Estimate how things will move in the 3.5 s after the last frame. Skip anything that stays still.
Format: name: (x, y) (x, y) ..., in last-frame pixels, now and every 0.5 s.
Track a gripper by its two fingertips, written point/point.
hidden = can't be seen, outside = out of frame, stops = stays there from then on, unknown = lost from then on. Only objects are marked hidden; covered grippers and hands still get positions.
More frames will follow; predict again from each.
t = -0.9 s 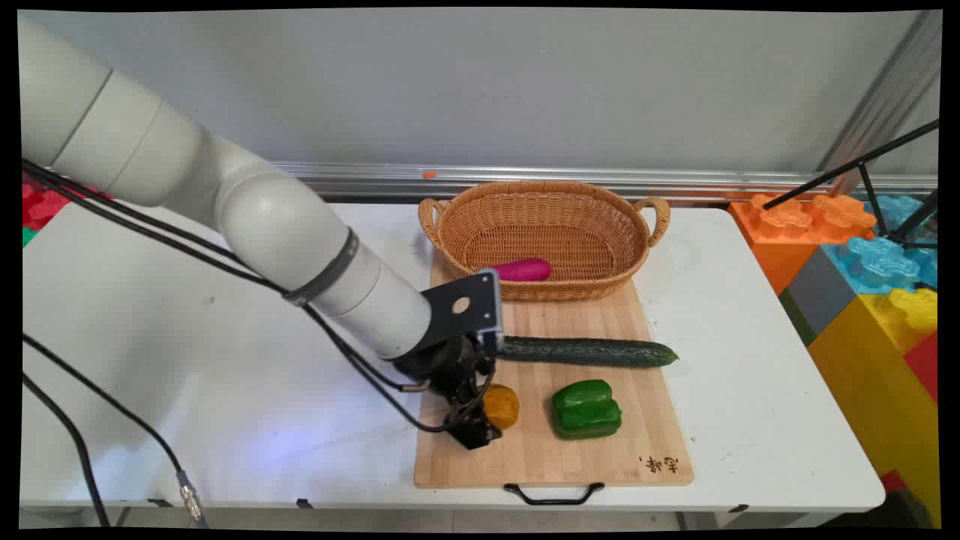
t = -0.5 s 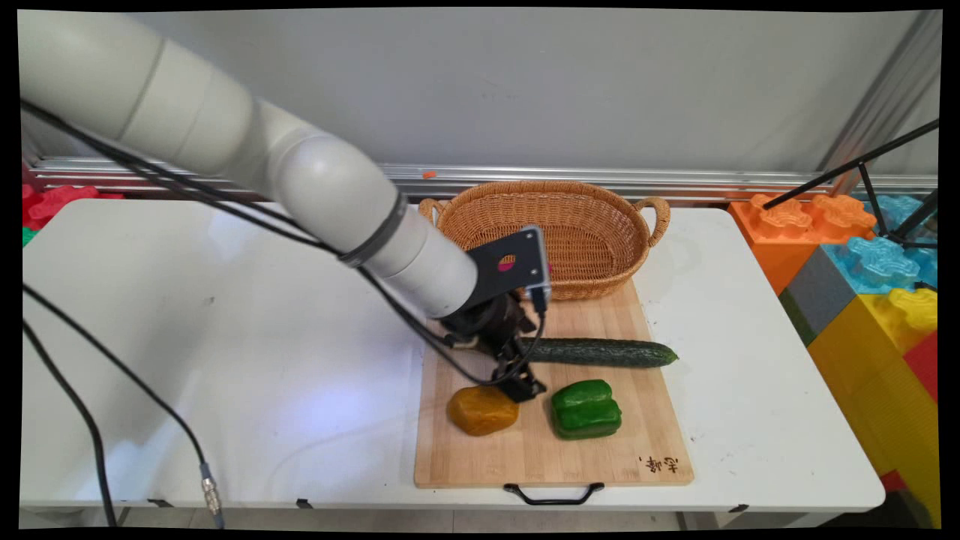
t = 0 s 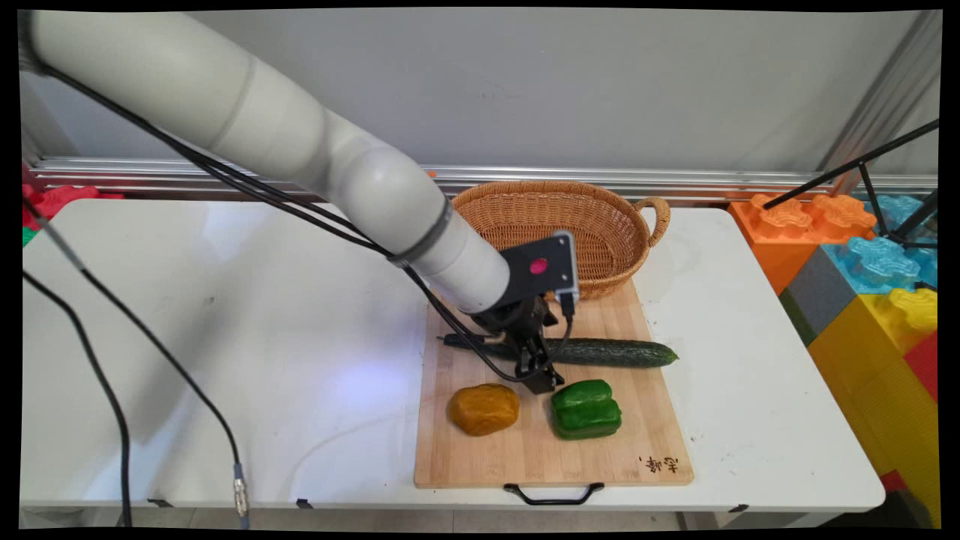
long green cucumber: (562, 351) (562, 351) (568, 335) (574, 307) (580, 227) (573, 189) (565, 205) (558, 219)
black robot gripper: (554, 386)/(546, 342) (559, 381)/(554, 339) (566, 356)/(561, 324) (574, 321)/(567, 297) (581, 238)/(572, 216) (579, 198)/(567, 179) (578, 208)/(566, 190) (578, 218)/(566, 201)

